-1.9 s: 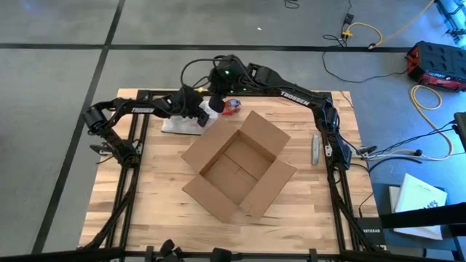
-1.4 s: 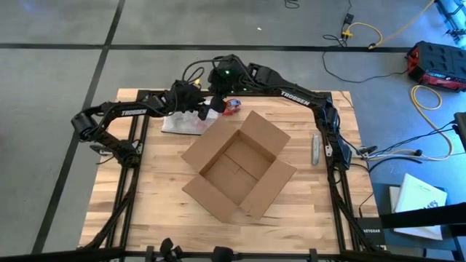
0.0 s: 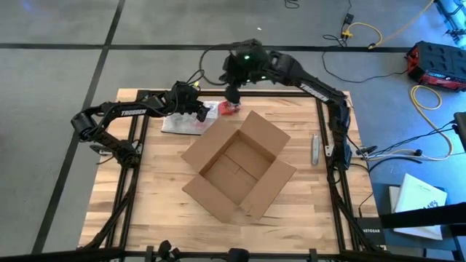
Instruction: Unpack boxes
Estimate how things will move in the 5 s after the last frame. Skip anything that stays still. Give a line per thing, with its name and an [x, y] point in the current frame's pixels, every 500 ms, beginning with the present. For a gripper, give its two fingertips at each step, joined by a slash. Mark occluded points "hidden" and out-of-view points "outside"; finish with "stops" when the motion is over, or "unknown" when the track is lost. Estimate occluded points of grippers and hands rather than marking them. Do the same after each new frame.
robot's right gripper: [219, 79]/[219, 79] [220, 83]/[220, 83] [235, 92]/[235, 92] [236, 109]/[237, 106] [231, 106]/[232, 101] [231, 110]/[233, 105] [252, 116]/[254, 109] [266, 113]/[268, 106] [276, 126]/[279, 120] [267, 118]/[271, 114] [261, 121]/[264, 118]

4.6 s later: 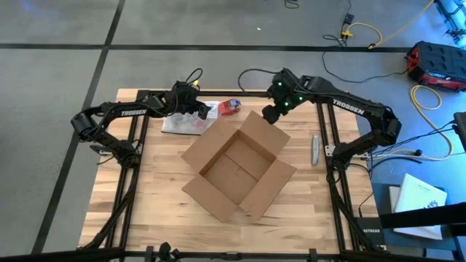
brown cardboard box: [239, 167] [239, 167] [238, 167] [238, 167] [238, 167] [238, 167] [238, 167] [238, 170] [229, 158] [233, 140] [234, 130]
robot's left gripper: [205, 104]/[211, 108] [210, 106]/[214, 112] [207, 118]/[209, 118] [200, 134]/[205, 132] [205, 114]/[208, 119] [210, 119]/[212, 126] [210, 134]/[212, 140] [209, 135]/[211, 141] [211, 115]/[211, 122] [180, 72]/[177, 84] [188, 77]/[189, 93]
robot's right gripper: [263, 118]/[268, 115] [260, 121]/[263, 118] [258, 126]/[260, 123] [252, 108]/[255, 105] [254, 105]/[257, 101] [256, 117]/[260, 113] [251, 130]/[253, 126] [251, 133]/[251, 133] [244, 120]/[244, 120] [243, 101]/[243, 101] [243, 100]/[243, 100]

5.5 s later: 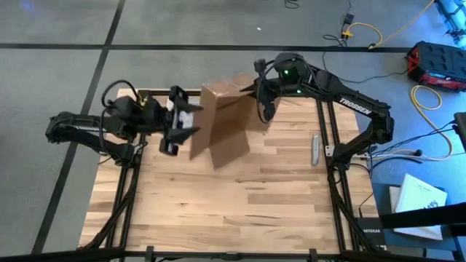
brown cardboard box: [227, 116] [228, 100] [226, 101] [220, 103] [220, 112] [219, 115] [218, 113] [217, 112] [216, 111] [217, 113] [218, 116]
robot's left gripper: [202, 108]/[199, 126] [227, 136]/[226, 152] [220, 126]/[223, 140] [213, 134]/[214, 146] [208, 136]/[209, 147] [203, 137]/[205, 148] [198, 127]/[200, 138] [193, 120]/[195, 130] [192, 119]/[195, 129] [195, 119]/[198, 129] [196, 125]/[199, 135]
robot's right gripper: [240, 91]/[240, 91] [239, 74]/[239, 74] [240, 71]/[240, 71] [239, 74]/[239, 74] [236, 91]/[236, 91] [238, 106]/[238, 106] [238, 110]/[238, 110] [243, 119]/[243, 119] [242, 119]/[242, 119] [244, 121]/[244, 121] [247, 122]/[247, 122]

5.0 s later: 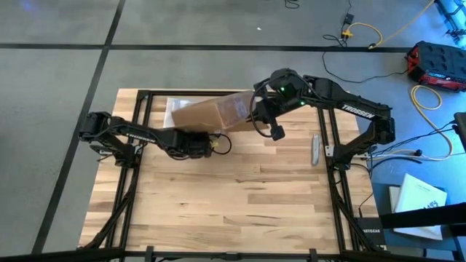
brown cardboard box: [218, 116] [218, 120] [219, 122] [217, 113] [217, 114] [217, 113] [220, 103] [223, 99] [222, 105] [222, 112] [208, 103]
robot's left gripper: [196, 125]/[199, 135] [195, 129]/[197, 139] [197, 133]/[198, 143] [194, 123]/[195, 133] [192, 123]/[192, 133] [192, 120]/[191, 129] [197, 107]/[197, 117] [201, 100]/[201, 110] [200, 116]/[200, 126] [205, 140]/[205, 151] [218, 123]/[222, 135]
robot's right gripper: [247, 122]/[247, 122] [251, 123]/[251, 123] [253, 119]/[253, 119] [251, 104]/[251, 104] [255, 119]/[255, 119] [256, 113]/[256, 113] [259, 103]/[259, 103] [263, 106]/[263, 106] [265, 125]/[265, 125] [262, 118]/[262, 118] [258, 113]/[258, 113]

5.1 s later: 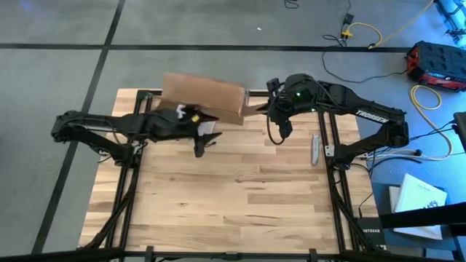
brown cardboard box: [205, 100] [210, 93] [230, 118] [236, 129] [229, 133] [237, 147] [242, 166] [243, 178] [249, 180] [239, 137] [238, 79]
robot's left gripper: [218, 118]/[222, 131] [219, 132]/[217, 145] [218, 122]/[213, 134] [193, 65]/[195, 78] [210, 92]/[215, 100] [206, 100]/[212, 108] [206, 102]/[212, 109] [204, 90]/[211, 95] [194, 64]/[200, 66] [187, 60]/[192, 63] [189, 67]/[194, 71]
robot's right gripper: [257, 111]/[257, 111] [256, 98]/[256, 98] [257, 96]/[257, 96] [258, 99]/[258, 99] [262, 103]/[262, 103] [256, 109]/[256, 109] [257, 119]/[257, 119] [262, 131]/[262, 131] [267, 139]/[267, 139] [252, 95]/[252, 95] [260, 94]/[260, 94]

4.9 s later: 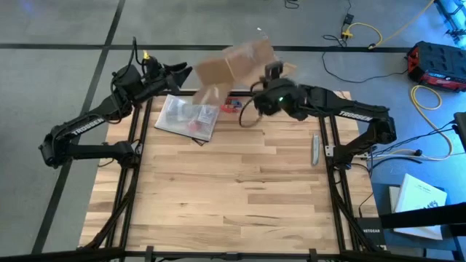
brown cardboard box: [239, 70] [235, 114] [236, 129] [236, 142] [234, 144] [234, 148] [235, 154] [236, 159] stops
robot's left gripper: [187, 64]/[192, 67] [196, 83]/[201, 89] [213, 89]/[219, 96] [224, 111]/[230, 119] [223, 119]/[229, 127] [225, 126]/[230, 135] [224, 138]/[228, 148] [229, 146]/[232, 156] [228, 125]/[232, 136] [212, 124]/[216, 134] [203, 130]/[206, 140]
robot's right gripper: [258, 79]/[258, 79] [262, 132]/[262, 132] [258, 148]/[258, 148] [265, 171]/[260, 165] [270, 177]/[261, 165] [259, 158]/[255, 145] [263, 145]/[260, 135] [263, 143]/[262, 134] [264, 150]/[265, 145] [270, 159]/[272, 155] [277, 169]/[279, 165]

